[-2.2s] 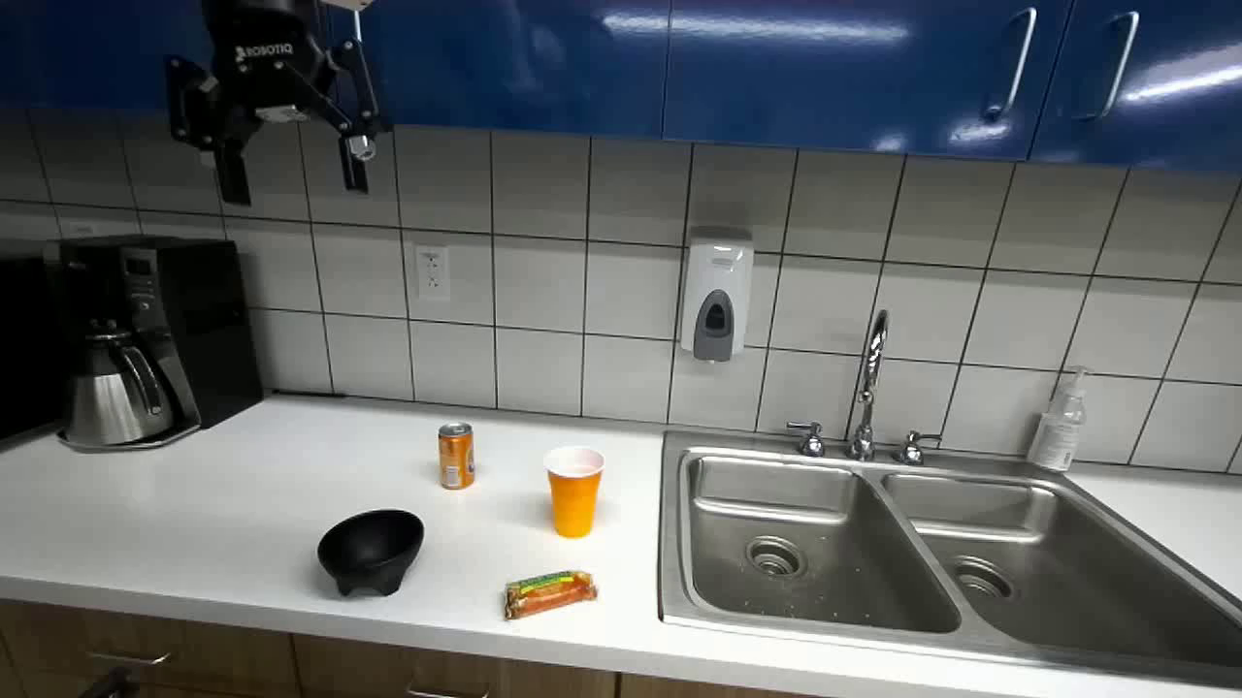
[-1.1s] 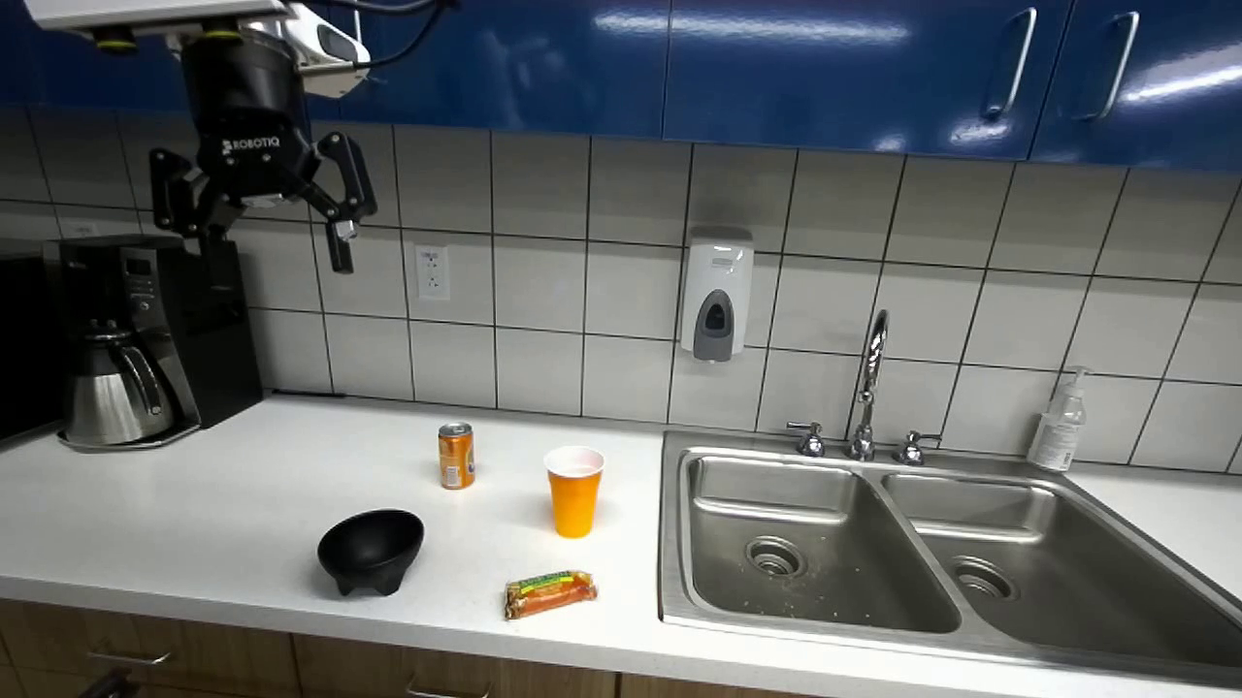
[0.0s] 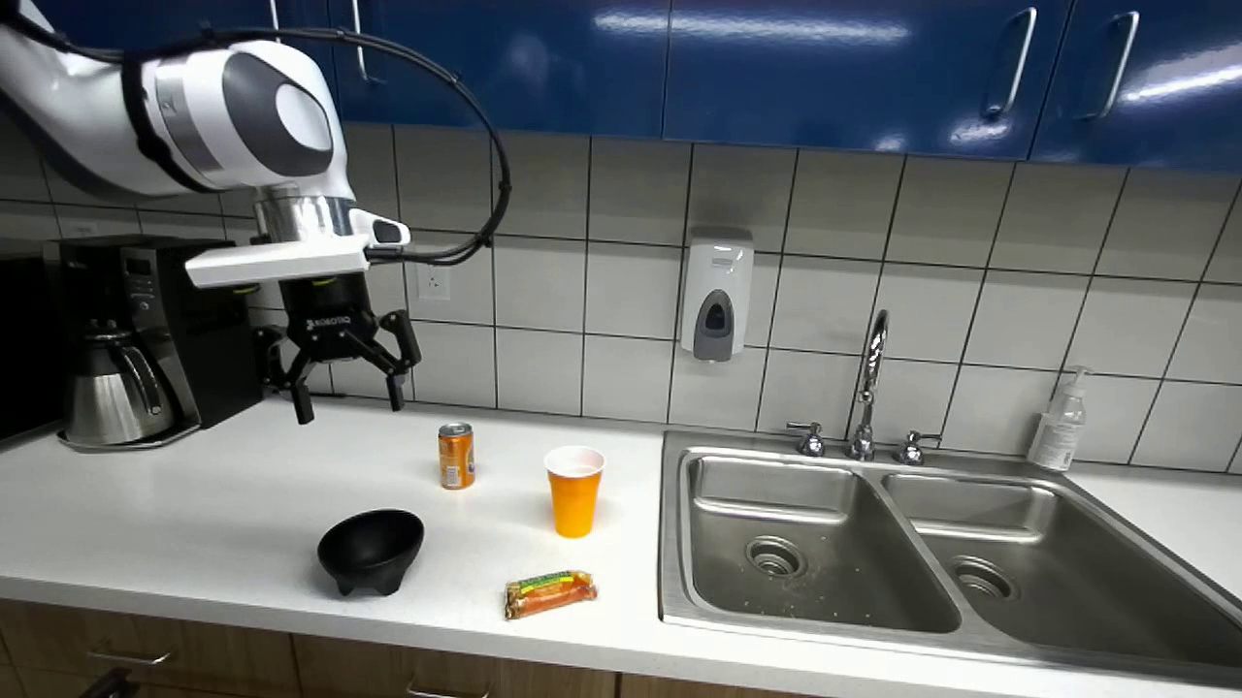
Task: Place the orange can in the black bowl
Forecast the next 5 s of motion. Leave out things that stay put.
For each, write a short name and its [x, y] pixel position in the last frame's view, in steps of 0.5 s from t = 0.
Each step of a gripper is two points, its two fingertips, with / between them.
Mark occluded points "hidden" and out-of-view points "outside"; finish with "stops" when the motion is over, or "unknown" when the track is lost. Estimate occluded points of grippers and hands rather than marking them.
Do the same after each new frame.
gripper: [397, 408]/[312, 422] [416, 445]/[342, 455] [427, 453]/[364, 459] [434, 458]/[380, 462] [447, 452]/[399, 453] [448, 447]/[403, 446] [456, 451]/[415, 450] [471, 443]/[431, 443] stops

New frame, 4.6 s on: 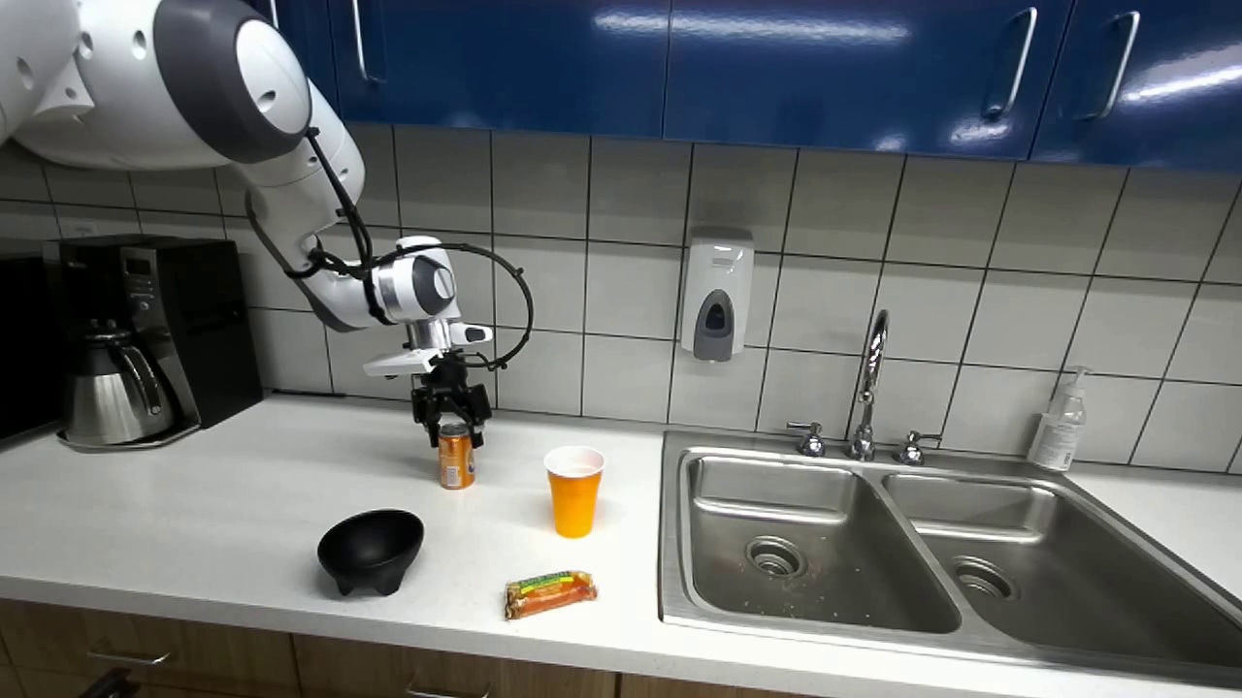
orange can: [456, 456] [456, 456] [456, 456] [456, 456] [456, 456] [457, 453] [460, 449] [465, 424] [456, 417] [436, 418] [422, 420]
gripper: [478, 447]/[439, 447] [478, 446]/[439, 447] [477, 449]/[437, 449] [478, 451]/[438, 451] [477, 454]/[437, 454] [472, 458]/[444, 458] [473, 452]/[445, 451] [480, 425]/[452, 424] [472, 421]/[443, 420] [452, 421]/[420, 419] [437, 425]/[404, 424]

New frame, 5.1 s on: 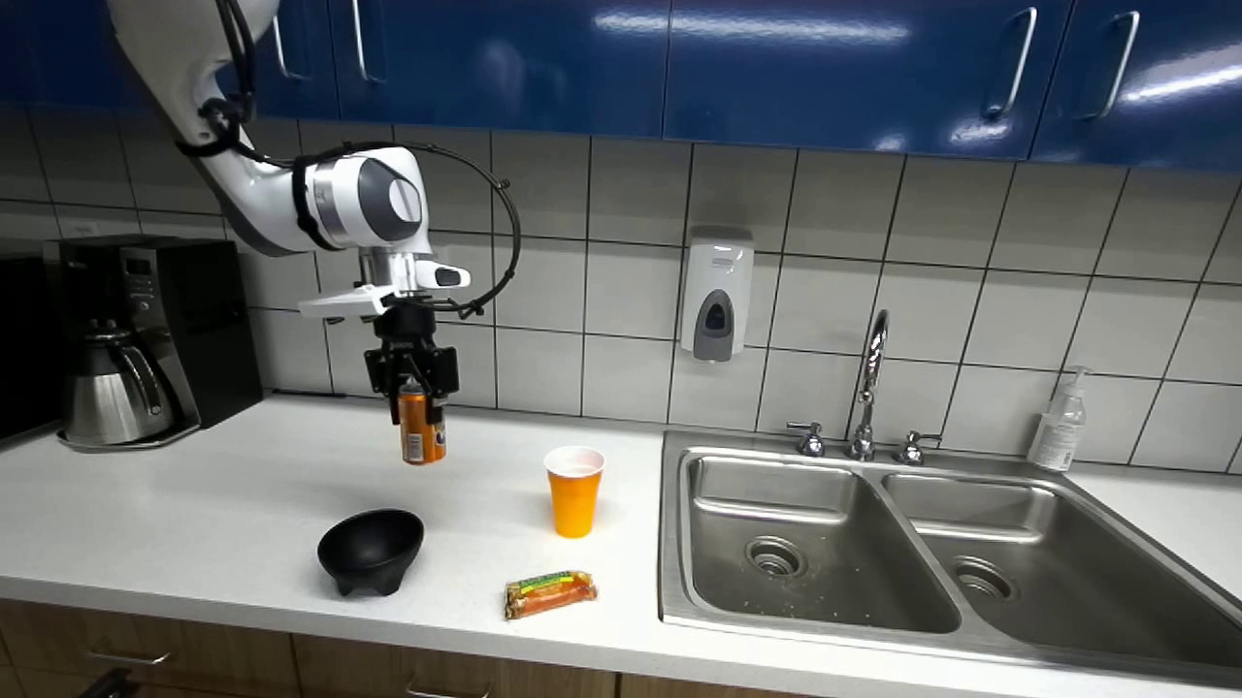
orange can: [421, 421] [401, 434] [379, 449] [369, 467] [364, 485] [361, 503] [362, 514] [369, 520] [371, 525] stops
gripper: [436, 425]/[402, 424] [421, 433]/[384, 435] [395, 451]/[355, 454] [386, 466]/[346, 469] [382, 489]/[342, 492] [378, 510]/[338, 512] [379, 514]/[340, 515] [385, 521]/[347, 520] [389, 525]/[350, 524] [398, 512]/[344, 511] [413, 461]/[362, 459]

